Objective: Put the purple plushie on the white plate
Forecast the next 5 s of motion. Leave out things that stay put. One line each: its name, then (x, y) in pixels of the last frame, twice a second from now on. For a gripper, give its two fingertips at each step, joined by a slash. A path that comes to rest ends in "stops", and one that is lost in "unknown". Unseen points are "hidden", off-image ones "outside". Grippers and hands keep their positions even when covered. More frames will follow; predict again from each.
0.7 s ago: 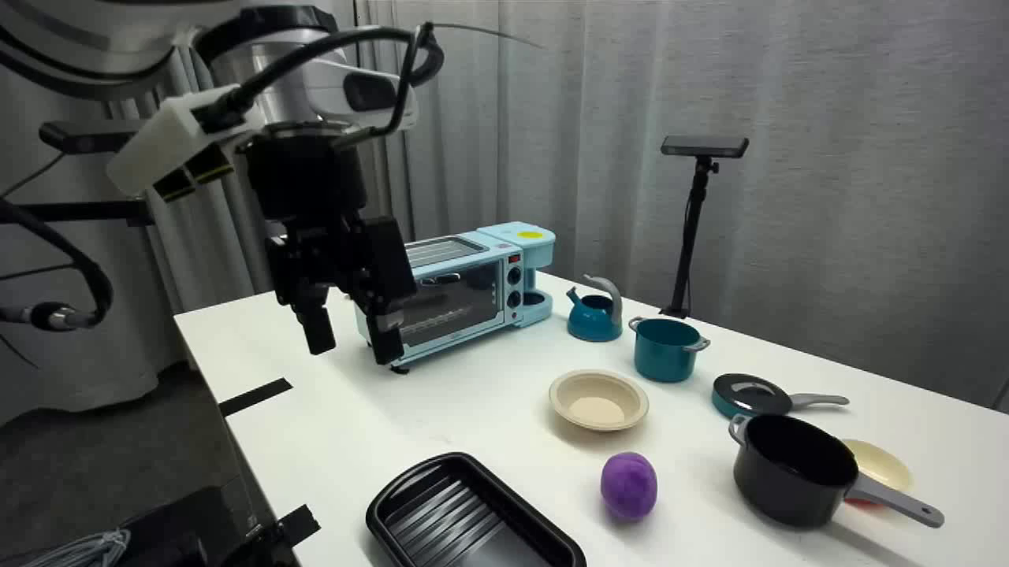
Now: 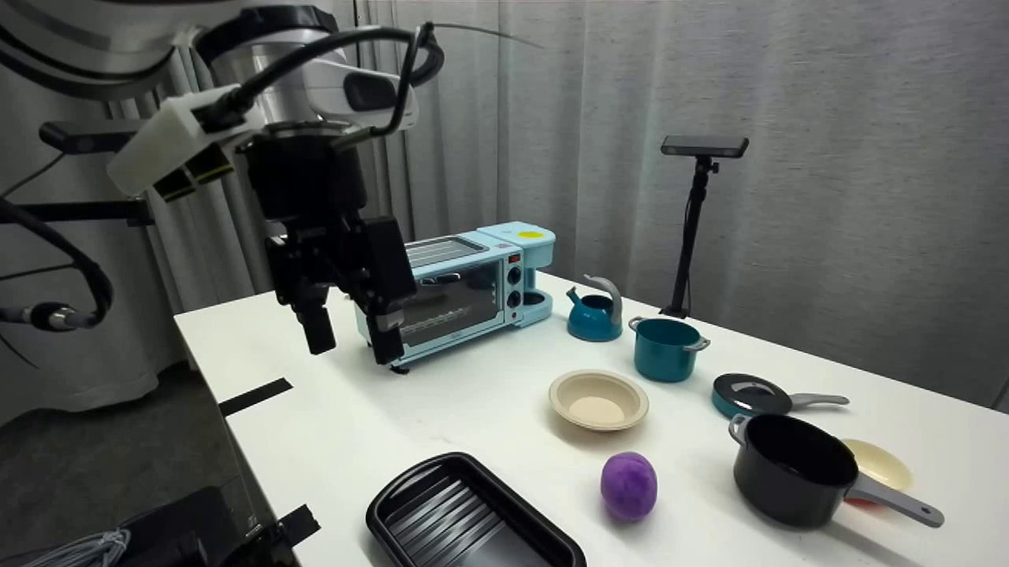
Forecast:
purple plushie: (629, 487) (629, 487) (629, 487) (629, 487) (629, 487) (629, 487) (629, 487) (629, 487) (629, 487) (623, 487) (642, 452)
gripper: (390, 358)/(328, 351) (390, 358)/(328, 351) (409, 363)/(346, 352) (526, 393)/(452, 373) (581, 397)/(507, 375) (584, 403)/(510, 379) (637, 429)/(560, 405) (642, 435)/(576, 418) (657, 471)/(592, 454) (649, 487)/(612, 476) (660, 458)/(646, 455)

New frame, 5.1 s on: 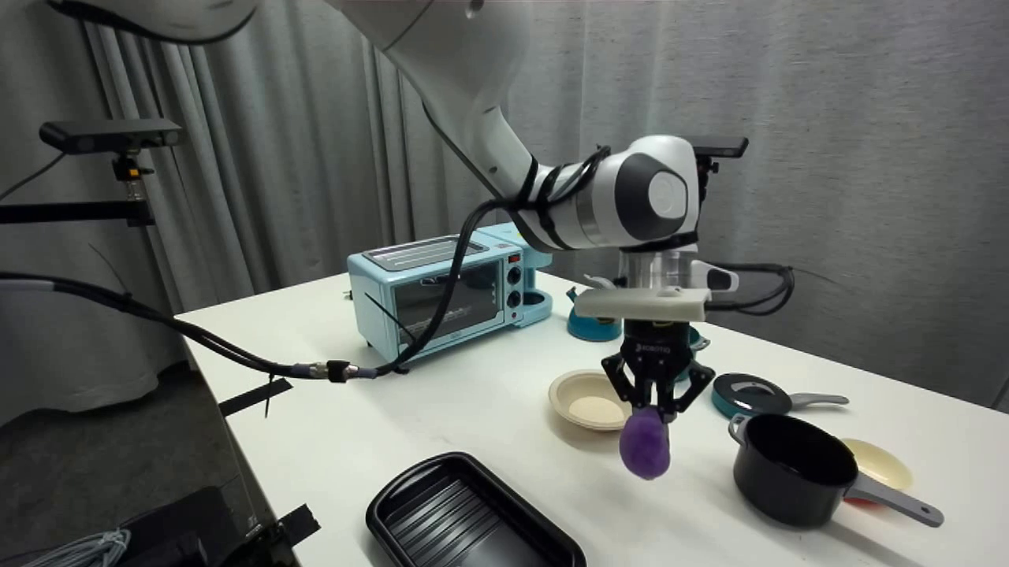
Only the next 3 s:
purple plushie: (645, 444) (623, 357) (609, 354) (600, 374) (591, 397) stops
gripper: (661, 445)/(649, 442) (639, 353)/(630, 350) (624, 349)/(616, 346) (612, 382)/(604, 379) (616, 398)/(592, 387) (635, 384)/(592, 367) (649, 375)/(603, 356)

